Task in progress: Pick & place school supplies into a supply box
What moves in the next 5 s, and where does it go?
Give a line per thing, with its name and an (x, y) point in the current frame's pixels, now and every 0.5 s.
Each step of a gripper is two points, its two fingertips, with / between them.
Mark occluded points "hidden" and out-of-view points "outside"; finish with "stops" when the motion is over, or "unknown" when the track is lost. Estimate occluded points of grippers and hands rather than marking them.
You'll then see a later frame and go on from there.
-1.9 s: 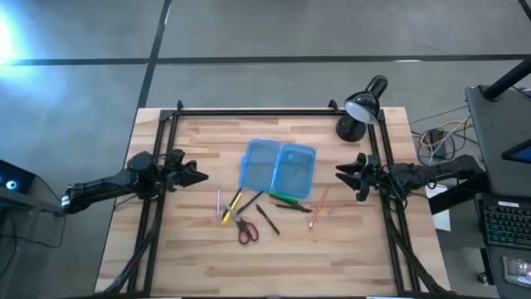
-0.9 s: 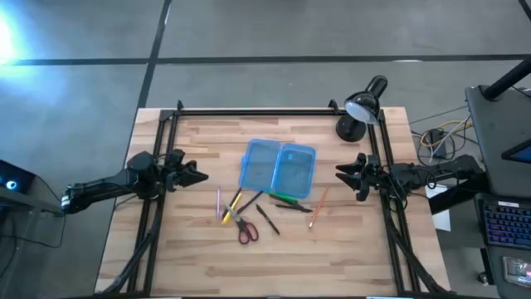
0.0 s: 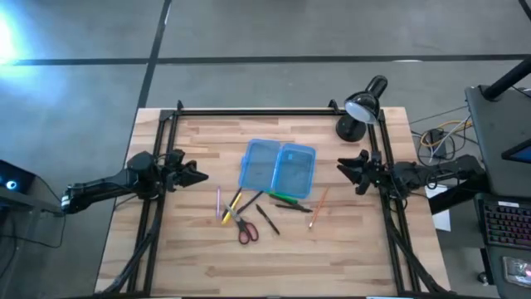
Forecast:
robot's left gripper: (209, 179)/(208, 179) (209, 179)/(208, 179) (202, 196)/(201, 196) (202, 196)/(201, 196) (202, 196)/(201, 196) (208, 155)/(207, 154) (210, 165)/(210, 166) (210, 164)/(210, 165) (209, 159)/(209, 159) (215, 155)/(215, 155) (231, 161)/(231, 161)
robot's right gripper: (337, 166)/(338, 160) (340, 154)/(340, 154) (333, 148)/(337, 148) (334, 158)/(340, 157) (330, 176)/(335, 171) (322, 188)/(327, 183) (319, 195)/(328, 194) (327, 188)/(333, 186) stops

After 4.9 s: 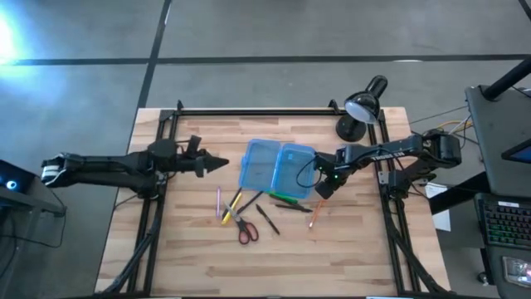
robot's left gripper: (228, 160)/(228, 160) (238, 161)/(238, 161) (244, 163)/(244, 163) (245, 163)/(245, 163) (245, 163)/(245, 163) (245, 164)/(245, 164) (245, 164)/(245, 165) (250, 175)/(250, 176) (260, 193)/(262, 195) (276, 212)/(279, 215) (300, 223)/(303, 226)

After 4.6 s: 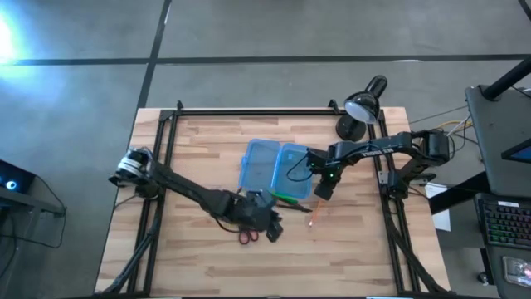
orange pencil: (317, 207) (316, 208) (316, 208) (315, 209) (315, 209) (314, 209) (313, 209) (313, 209) (311, 210) (308, 211) (307, 213)
robot's left gripper: (280, 217)/(283, 220) (306, 226)/(309, 229) (310, 229)/(313, 233) (306, 224)/(312, 230) (306, 221)/(313, 226) (310, 224)/(316, 229) (310, 225)/(317, 229) (308, 225)/(315, 229) (310, 220)/(315, 223) (309, 221)/(309, 221) (312, 218)/(312, 218)

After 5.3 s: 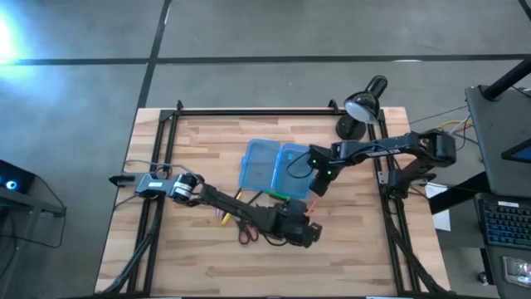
orange pencil: (307, 215) (303, 194) (299, 174) (303, 176) (304, 179) (298, 176) stops
robot's left gripper: (308, 218)/(308, 218) (299, 210)/(299, 210) (298, 185)/(298, 185) (301, 187)/(303, 187) (310, 189)/(313, 190) (296, 183)/(299, 184) (278, 176)/(282, 177) (256, 227)/(265, 225) (254, 243)/(263, 241) (248, 238)/(256, 236) (245, 235)/(253, 233)
robot's right gripper: (319, 182)/(319, 182) (327, 159)/(327, 158) (335, 160)/(336, 159) (337, 162)/(337, 162) (337, 162)/(337, 162) (335, 161)/(336, 161) (333, 164)/(333, 164) (328, 174)/(331, 170) (326, 178)/(331, 172) (325, 172)/(331, 166) (326, 172)/(331, 166)

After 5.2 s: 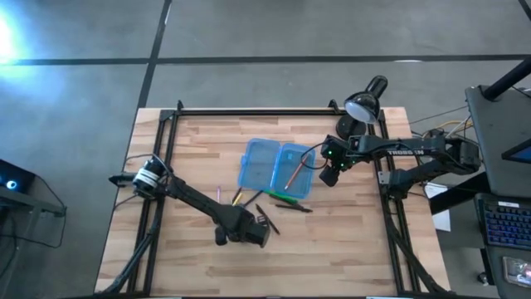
red and black scissors: (242, 225) (242, 219) (242, 213) (248, 206) (273, 179) (293, 160) (295, 169) (295, 172) stops
robot's left gripper: (245, 235)/(250, 234) (246, 235)/(249, 235) (248, 231)/(251, 230) (248, 217)/(251, 216) (275, 186)/(278, 187) (288, 173)/(291, 173) (295, 182)/(297, 183) (297, 186)/(300, 185) (297, 186)/(303, 186) (273, 188)/(280, 190) (243, 201)/(250, 202)
robot's right gripper: (326, 172)/(331, 166) (326, 173)/(331, 165) (324, 172)/(329, 165) (325, 171)/(329, 163) (327, 160)/(332, 153) (336, 156)/(342, 151) (335, 157)/(342, 151) (335, 157)/(342, 152) (335, 157)/(342, 152) (335, 160)/(340, 154) (333, 164)/(339, 157)

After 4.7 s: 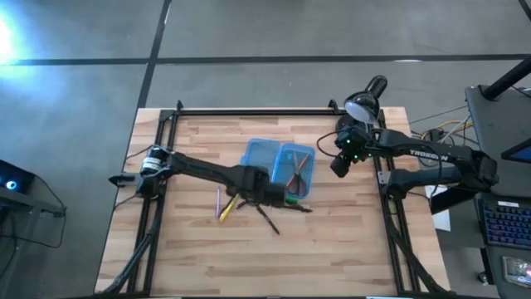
purple pen: (218, 202) (218, 202) (218, 202) (218, 202) (218, 202) (218, 202) (224, 200) (238, 179) (255, 176) (271, 173) (285, 170)
robot's left gripper: (257, 195)/(264, 197) (234, 201)/(240, 201) (216, 202)/(222, 201) (214, 200)/(223, 200) (219, 200)/(223, 201) (222, 200)/(224, 200) (228, 196)/(228, 196) (250, 177)/(250, 177) (292, 165)/(292, 165) (289, 167)/(291, 168) (286, 160)/(291, 162)
robot's right gripper: (334, 162)/(339, 155) (333, 164)/(338, 157) (332, 164)/(337, 157) (331, 166)/(337, 159) (331, 165)/(336, 159) (332, 166)/(337, 159) (333, 162)/(338, 156) (334, 160)/(339, 153) (336, 161)/(341, 154) (339, 164)/(344, 156) (337, 184)/(338, 176)

